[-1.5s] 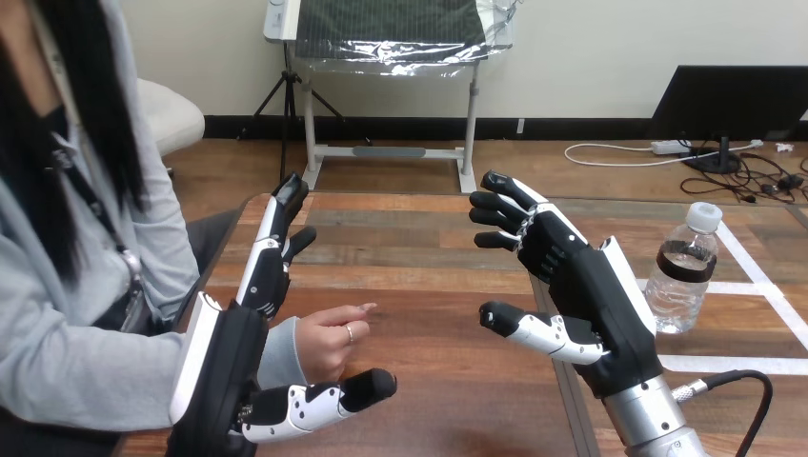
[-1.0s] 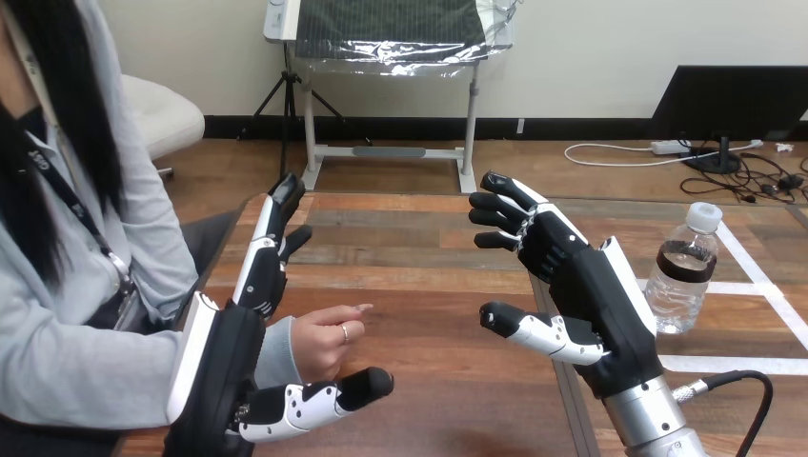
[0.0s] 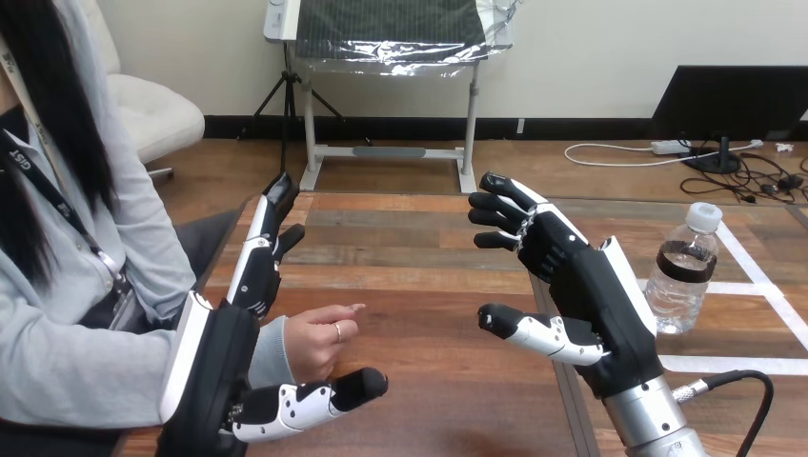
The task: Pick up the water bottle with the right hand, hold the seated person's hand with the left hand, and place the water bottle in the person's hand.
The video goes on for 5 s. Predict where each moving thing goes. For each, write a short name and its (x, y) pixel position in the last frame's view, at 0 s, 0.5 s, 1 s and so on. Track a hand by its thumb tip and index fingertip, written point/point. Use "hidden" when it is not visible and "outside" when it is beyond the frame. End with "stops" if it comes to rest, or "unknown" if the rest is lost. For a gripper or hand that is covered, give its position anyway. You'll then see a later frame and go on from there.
right robot hand: (481, 316)/(484, 181) (506, 296)/(515, 163) (531, 276)/(547, 145) (562, 250)/(586, 122) (621, 201)/(655, 77) (652, 169)/(690, 52) (670, 142)/(710, 43) (682, 122)/(726, 43) (672, 128)/(722, 64) (641, 157)/(699, 112) (638, 150)/(703, 114)

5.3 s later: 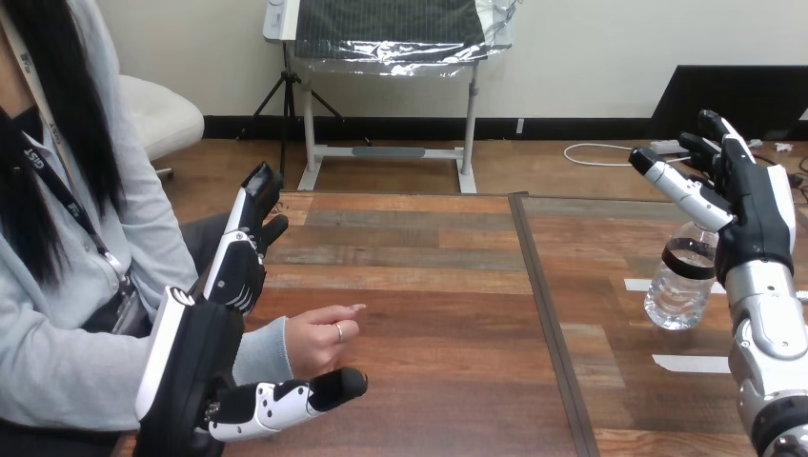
left robot hand: (364, 380)/(266, 165) (362, 388)/(266, 169) (364, 390)/(269, 170) (364, 391)/(270, 170) (366, 390)/(273, 170) (369, 386)/(276, 167) (371, 382)/(279, 165) (372, 379)/(280, 164) (372, 377)/(280, 163) (374, 374)/(282, 160) (376, 374)/(284, 157)
right robot hand: (634, 155)/(703, 115) (630, 157)/(704, 115) (621, 164)/(701, 116) (621, 164)/(702, 115) (621, 166)/(702, 115) (619, 170)/(701, 116) (618, 175)/(699, 116) (614, 177)/(699, 108) (609, 177)/(700, 95) (608, 171)/(703, 79) (607, 170)/(702, 75)

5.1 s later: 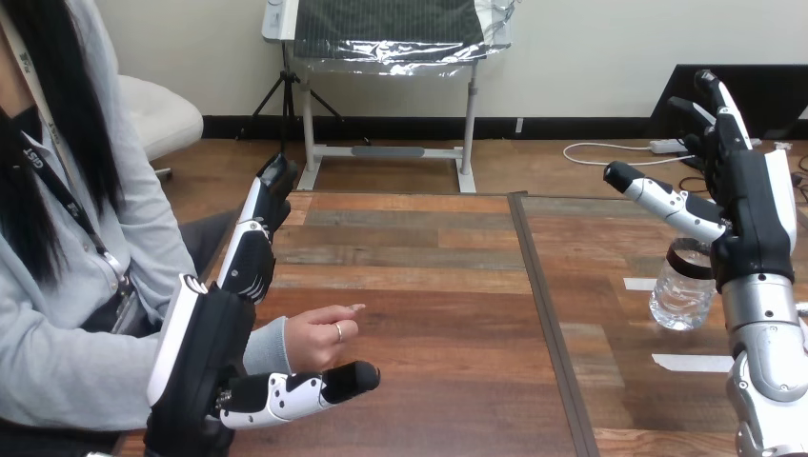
left robot hand: (376, 374)/(284, 157) (374, 374)/(282, 160) (372, 374)/(280, 162) (370, 374)/(280, 162) (370, 374)/(279, 162) (368, 375)/(278, 162) (366, 375)/(277, 163) (366, 375)/(276, 163) (365, 377)/(276, 163) (362, 380)/(271, 164) (361, 384)/(269, 166)
right robot hand: (607, 170)/(702, 74) (615, 155)/(713, 47) (632, 132)/(746, 15) (668, 118)/(786, 18) (693, 136)/(802, 46) (698, 159)/(806, 95) (696, 180)/(803, 135) (692, 193)/(797, 151) (686, 206)/(789, 162) (680, 218)/(780, 174) (671, 228)/(768, 189)

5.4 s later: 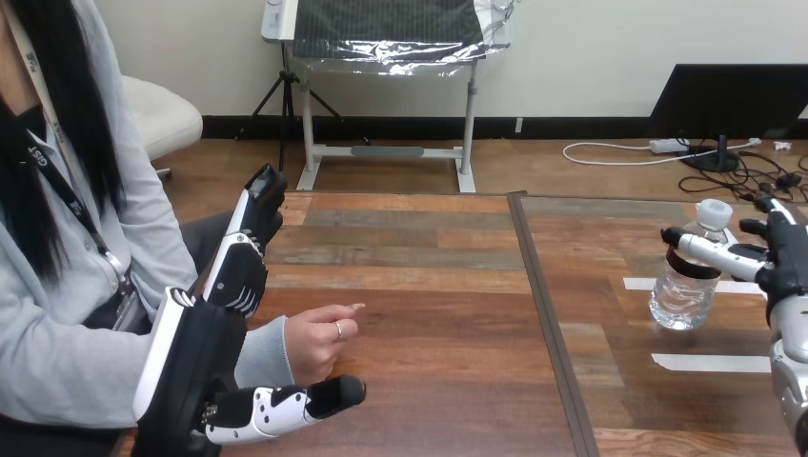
clear water bottle: (692, 266) (692, 266) (692, 266) (692, 266) (691, 267) (683, 269) (670, 272) (663, 271) (661, 267) (656, 255) (640, 247)
left robot hand: (362, 388)/(270, 168) (360, 391)/(267, 170) (358, 394)/(264, 172) (357, 397)/(263, 174) (352, 401)/(261, 179) (346, 406)/(255, 185) (345, 408)/(252, 187) (345, 408)/(255, 186) (348, 408)/(257, 186) (348, 408)/(259, 186) (360, 405)/(270, 188)
right robot hand: (664, 235)/(757, 199) (656, 241)/(746, 209) (648, 247)/(734, 219) (643, 253)/(726, 227) (644, 257)/(722, 236) (644, 263)/(712, 242) (641, 268)/(701, 242) (636, 264)/(697, 244) (635, 256)/(698, 241) (633, 244)/(694, 230) (620, 236)/(678, 221)

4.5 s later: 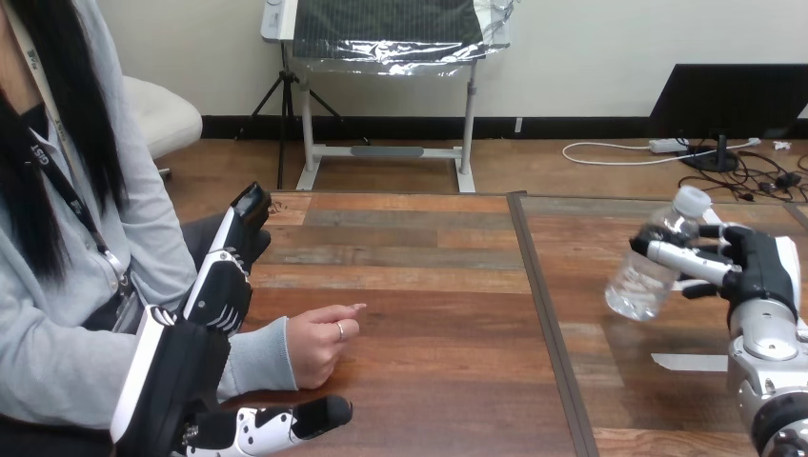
clear water bottle: (656, 255) (640, 247) (626, 236) (608, 233) (594, 224) (581, 214) (571, 203) (561, 193) (551, 180) (543, 165) (541, 162)
left robot hand: (348, 408)/(259, 186) (360, 405)/(270, 188) (364, 389)/(284, 197) (338, 385)/(273, 207) (300, 381)/(264, 227) (267, 381)/(260, 249) (264, 393)/(265, 270) (262, 406)/(271, 292) (263, 416)/(276, 310) (270, 423)/(280, 322) (274, 431)/(283, 329)
right robot hand: (633, 244)/(694, 230) (620, 236)/(678, 221) (605, 227)/(663, 208) (588, 227)/(644, 203) (573, 219)/(630, 193) (560, 209)/(618, 181) (551, 201)/(611, 168) (542, 193)/(603, 156) (533, 182)/(595, 141) (525, 169)/(590, 125) (524, 168)/(589, 121)
person's hand: (365, 306)/(360, 327) (365, 306)/(360, 327) (365, 306)/(360, 328) (365, 308)/(360, 329) (365, 309)/(360, 331) (365, 310)/(361, 333) (366, 314)/(360, 335) (368, 318)/(359, 338) (371, 324)/(360, 342) (378, 331)/(364, 348) (381, 336)/(367, 353)

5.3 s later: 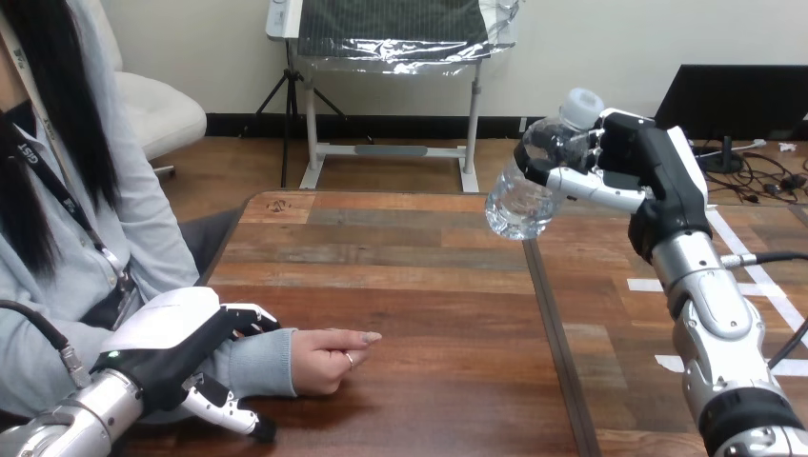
clear water bottle: (543, 165) (541, 171) (537, 175) (529, 178) (516, 193) (501, 211) (480, 234) (463, 244) (451, 252) (437, 280) (423, 307)
left robot hand: (273, 434)/(280, 332) (270, 433)/(275, 338) (269, 432)/(270, 343) (273, 429)/(269, 346) (281, 430)/(281, 340) (287, 430)/(290, 338) (289, 430)/(297, 341) (292, 418)/(299, 327) (304, 390)/(309, 299) (318, 377)/(324, 284) (331, 364)/(338, 269)
right robot hand: (525, 173)/(590, 124) (525, 178)/(588, 128) (523, 182)/(585, 131) (516, 187)/(577, 131) (503, 202)/(561, 145) (487, 219)/(542, 162) (468, 241)/(519, 181) (451, 250)/(501, 188) (438, 260)/(484, 194) (424, 285)/(468, 220) (410, 311)/(452, 246)
person's hand: (381, 337)/(366, 353) (380, 340)/(366, 358) (378, 351)/(364, 369) (375, 364)/(360, 384) (384, 356)/(371, 378) (392, 346)/(389, 380) (396, 332)/(419, 393) (386, 300)/(438, 385) (389, 275)/(454, 356) (401, 256)/(466, 350) (413, 236)/(477, 343)

